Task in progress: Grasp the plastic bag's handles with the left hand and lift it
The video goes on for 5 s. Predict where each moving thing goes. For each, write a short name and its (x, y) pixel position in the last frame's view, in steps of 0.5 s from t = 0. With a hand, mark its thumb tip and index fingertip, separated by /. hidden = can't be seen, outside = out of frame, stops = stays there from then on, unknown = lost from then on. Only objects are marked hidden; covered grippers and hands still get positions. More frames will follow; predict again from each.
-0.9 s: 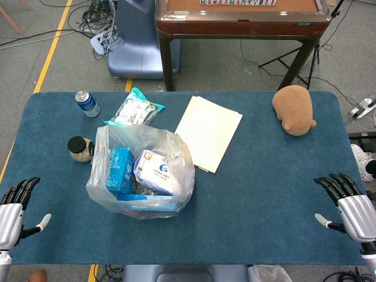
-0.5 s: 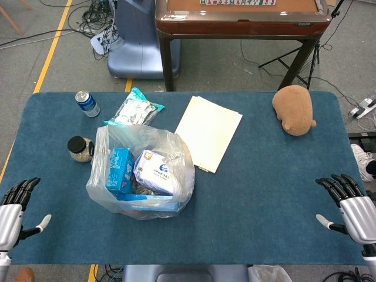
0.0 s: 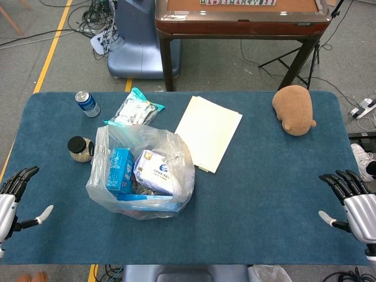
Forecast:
translucent plastic bag with groceries: (141, 172) (141, 172) (141, 172) (141, 172) (143, 172) (146, 173) (149, 175) (152, 178) (155, 179) (157, 178) (159, 178)
left robot hand: (52, 206)/(39, 169) (62, 196)/(65, 162) (77, 195)/(91, 162) (90, 196)/(110, 165) (101, 197)/(124, 167) (117, 199)/(141, 170) (136, 201)/(159, 172) (152, 202)/(173, 176) (159, 200)/(182, 183) (168, 193)/(191, 179) (175, 189)/(200, 178)

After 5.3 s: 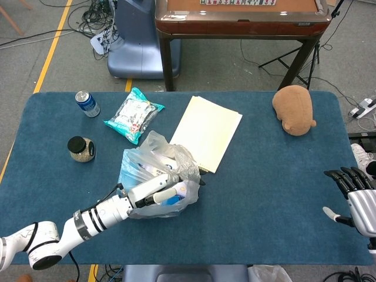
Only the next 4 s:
left robot hand: (176, 191)/(205, 183) (172, 190)/(206, 181) (165, 177)/(209, 175) (178, 170)/(220, 170) (180, 163)/(222, 163) (186, 181)/(214, 152) (184, 174)/(196, 168) (165, 161)/(172, 167) (142, 149)/(147, 161)

